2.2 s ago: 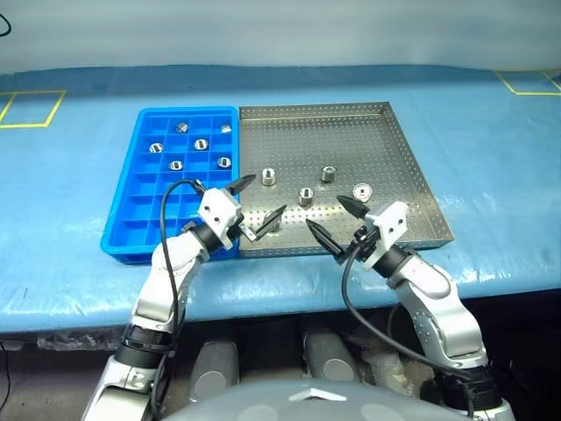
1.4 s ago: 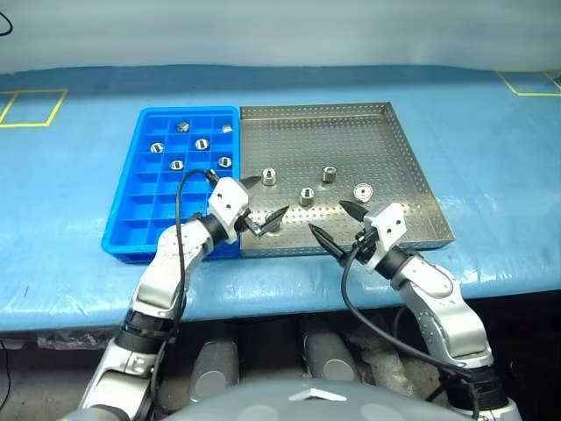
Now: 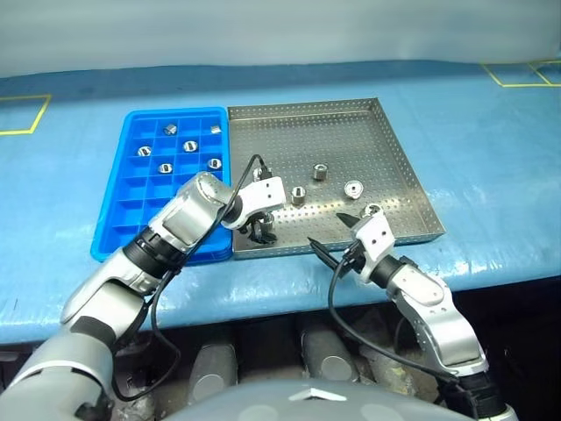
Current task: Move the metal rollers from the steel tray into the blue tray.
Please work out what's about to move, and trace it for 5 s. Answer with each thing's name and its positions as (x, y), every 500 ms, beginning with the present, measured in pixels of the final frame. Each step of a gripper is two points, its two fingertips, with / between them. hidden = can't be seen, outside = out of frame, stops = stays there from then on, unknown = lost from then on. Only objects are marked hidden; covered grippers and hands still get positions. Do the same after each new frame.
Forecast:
metal roller: (266, 223) (275, 185) hidden hidden hidden (145, 186) (127, 194) (117, 200) (114, 202) (123, 196) (141, 186)
metal roller: (260, 176) hidden hidden hidden (273, 175) (269, 176) (259, 176) hidden hidden hidden hidden
metal roller: (298, 196) (299, 196) (302, 196) (306, 196) (310, 196) (307, 195) (292, 193) (284, 193) (281, 193) (289, 193) (304, 195)
metal roller: (320, 172) (321, 172) (324, 172) (329, 173) (333, 174) (330, 173) (313, 170) (304, 168) (302, 168) (310, 169) (327, 172)
metal roller: (353, 189) (354, 189) (358, 190) (362, 192) (366, 193) (362, 192) (347, 187) (337, 184) (335, 183) (343, 186) (360, 190)
metal roller: (372, 213) (373, 213) (376, 214) (380, 216) (384, 218) (381, 216) (366, 209) (358, 206) (355, 204) (363, 208) (379, 214)
left gripper: (266, 216)/(276, 239) (271, 179)/(283, 195) (242, 163)/(263, 172) (188, 168)/(220, 170) (133, 174)/(178, 168) (201, 141)/(250, 143) (228, 154)/(269, 153) (226, 168)/(262, 164) (231, 175)/(254, 173) (191, 170)/(213, 165) (140, 178)/(160, 171)
right gripper: (308, 237)/(336, 213) (307, 236)/(335, 212) (303, 234)/(331, 211) (297, 233)/(325, 210) (291, 232)/(319, 209) (299, 222)/(331, 203) (303, 226)/(337, 209) (306, 227)/(339, 210) (306, 225)/(339, 208) (298, 220)/(331, 201) (288, 217)/(319, 195)

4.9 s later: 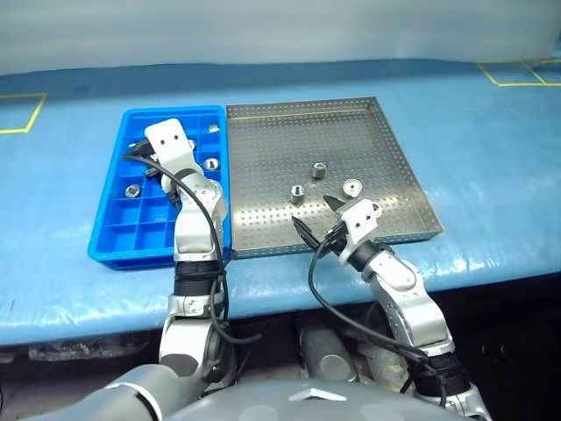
metal roller: (132, 191) (149, 183) (158, 180) hidden hidden (150, 184) (131, 193) (121, 199) (115, 201) (122, 197) hidden
metal roller: hidden hidden hidden hidden hidden (138, 229) (122, 239) (113, 246) (108, 249) (123, 238) (136, 229)
metal roller: (297, 194) (310, 196) (317, 197) (319, 197) (319, 197) (310, 196) (295, 194) (289, 193) (280, 189) hidden hidden
metal roller: (319, 171) (334, 174) (341, 176) (344, 177) (343, 177) (333, 174) (316, 170) (307, 169) (302, 169) (318, 171) (332, 173)
metal roller: (352, 189) (366, 193) (373, 196) (376, 198) (376, 198) (366, 193) (349, 188) (340, 185) (335, 184) (351, 188) (365, 192)
metal roller: (372, 211) (384, 218) (391, 222) (394, 223) (394, 223) (384, 218) (368, 211) (359, 207) (355, 205) (360, 209) hidden
left gripper: (151, 164)/(172, 158) (134, 200)/(156, 193) (127, 222)/(154, 216) (133, 201)/(172, 197) (170, 169)/(216, 170) (242, 161)/(283, 168) (281, 175)/(310, 183) (278, 182)/(300, 190) (250, 178)/(269, 183) (174, 176)/(196, 172) (160, 196)/(181, 192)
right gripper: (292, 216)/(323, 196) (280, 220)/(309, 197) (272, 224)/(299, 200) (271, 226)/(298, 201) (283, 220)/(312, 197) (315, 209)/(348, 192) (334, 210)/(369, 195) (335, 211)/(370, 197) (329, 211)/(365, 195) (317, 210)/(350, 192) (311, 211)/(343, 191)

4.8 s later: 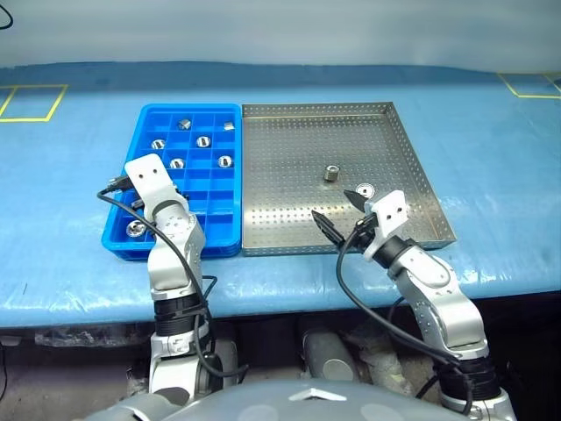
metal roller: hidden hidden hidden (147, 184) (151, 182) (156, 180) (162, 178) (176, 172) (187, 168) (195, 166) (195, 166)
metal roller: (136, 229) (137, 228) (138, 228) (137, 229) (140, 227) (145, 224) (150, 220) (162, 213) (170, 209) hidden (179, 205)
metal roller: hidden hidden hidden (170, 208) (173, 207) (177, 205) (182, 203) (195, 199) (204, 195) (211, 193) hidden
metal roller: (331, 173) (333, 174) (333, 174) (332, 173) (335, 174) (340, 175) (332, 170) (282, 159) (250, 157) (249, 166) (244, 175)
metal roller: (365, 192) (366, 193) (366, 193) (365, 192) hidden hidden hidden hidden (405, 211) (412, 215) (413, 216)
left gripper: (158, 195)/(179, 190) (162, 199)/(184, 194) (156, 194)/(193, 183) (198, 149)/(245, 147) (221, 146)/(265, 152) (236, 156)/(275, 169) (239, 165)/(276, 181) (209, 178)/(249, 191) (194, 184)/(235, 195) (208, 173)/(249, 188) (233, 165)/(272, 182)
right gripper: (311, 210)/(344, 190) (310, 212)/(343, 193) (311, 213)/(343, 193) (313, 189)/(349, 174) (320, 181)/(351, 170) (328, 179)/(352, 171) (321, 172)/(341, 167) (272, 162)/(291, 153) (245, 160)/(263, 148) (262, 159)/(285, 148) (304, 168)/(332, 158)

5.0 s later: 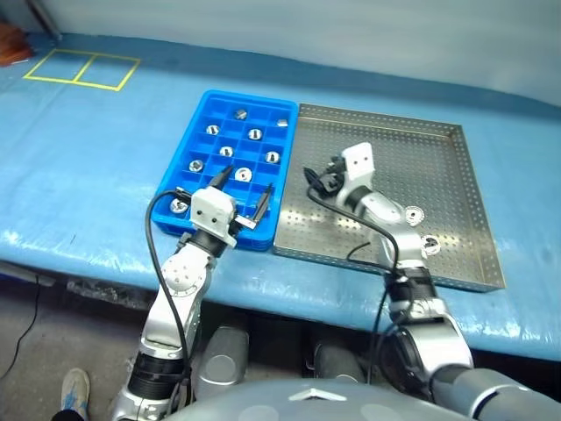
metal roller: (195, 166) (175, 173) (167, 176) (165, 176) (167, 175) (181, 170) (190, 168) (178, 172) (161, 179) (144, 186) (127, 194)
metal roller: (179, 205) (161, 214) (153, 218) (151, 219) (153, 217) (166, 211) hidden (163, 213) (147, 222) (132, 231) (118, 241)
metal roller: hidden (186, 201) (185, 201) (184, 202) (185, 201) (198, 197) (206, 194) hidden hidden (161, 211) (151, 217)
metal roller: (244, 175) (225, 178) (217, 180) (215, 180) (217, 179) (229, 177) (238, 176) (227, 178) (211, 182) (195, 185) (180, 190)
metal roller: (413, 216) (392, 206) (383, 200) (363, 192) (282, 172) (234, 188) (222, 212) hidden hidden (188, 230) (179, 234)
metal roller: (427, 246) hidden hidden hidden (405, 230) (418, 237) (426, 240) (415, 233) (400, 224) (386, 215) (372, 205)
left gripper: (233, 165)/(272, 182) (252, 167)/(288, 187) (260, 168)/(296, 190) (256, 171)/(291, 194) (225, 191)/(260, 213) (199, 206)/(234, 228) (205, 187)/(244, 208) (238, 169)/(275, 191) (259, 171)/(294, 194) (281, 173)/(313, 198) (286, 171)/(317, 196)
right gripper: (304, 168)/(332, 158) (347, 196)/(372, 182) (368, 205)/(390, 193) (351, 196)/(371, 186) (265, 177)/(280, 162) (220, 195)/(231, 177) (236, 202)/(253, 180) (293, 184)/(319, 169) (329, 198)/(352, 185) (365, 213)/(385, 201) (362, 210)/(382, 198)

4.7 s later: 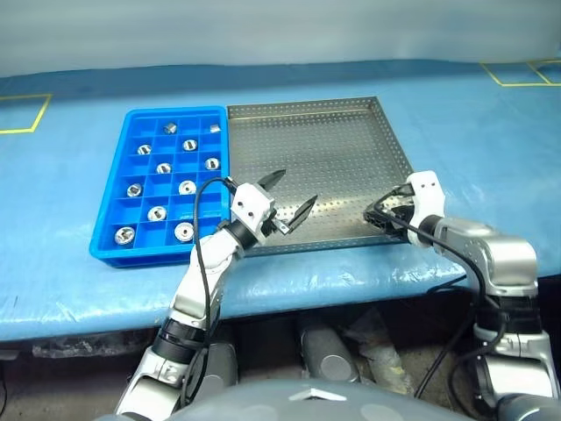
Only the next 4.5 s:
metal roller: (134, 190) (120, 197) (113, 201) (122, 197) (137, 189) (168, 175) (176, 172) (179, 171) (178, 171) (170, 174)
metal roller: (124, 236) (113, 245) (106, 249) (114, 243) (127, 234) (155, 216) (161, 213) (163, 212) (162, 213) (156, 216)
metal roller: (157, 214) (145, 220) (139, 224) (146, 220) (153, 216) hidden hidden hidden hidden hidden
metal roller: (187, 188) (175, 192) (169, 195) (176, 192) (190, 186) (219, 178) (225, 177) (228, 177) (227, 177) (221, 178)
metal roller: (184, 232) (174, 237) (168, 240) (175, 237) (181, 233) hidden hidden hidden hidden hidden
metal roller: (376, 211) (368, 200) (365, 192) (370, 193) (339, 187) (262, 165) (254, 177) (251, 190) (247, 199) (241, 199)
left gripper: (286, 170)/(317, 195) (286, 171)/(316, 197) (285, 172)/(315, 198) (282, 172)/(314, 198) (261, 168)/(295, 191) (211, 175)/(250, 190) (207, 172)/(247, 187) (211, 166)/(251, 183) (217, 164)/(256, 181) (222, 167)/(262, 184)
right gripper: (366, 216)/(386, 204) (359, 205)/(379, 192) (356, 198)/(374, 183) (357, 198)/(377, 185) (326, 192)/(343, 178) (244, 170)/(260, 155) (248, 172)/(266, 155) (259, 174)/(281, 155) (274, 176)/(301, 157) (296, 177)/(329, 161)

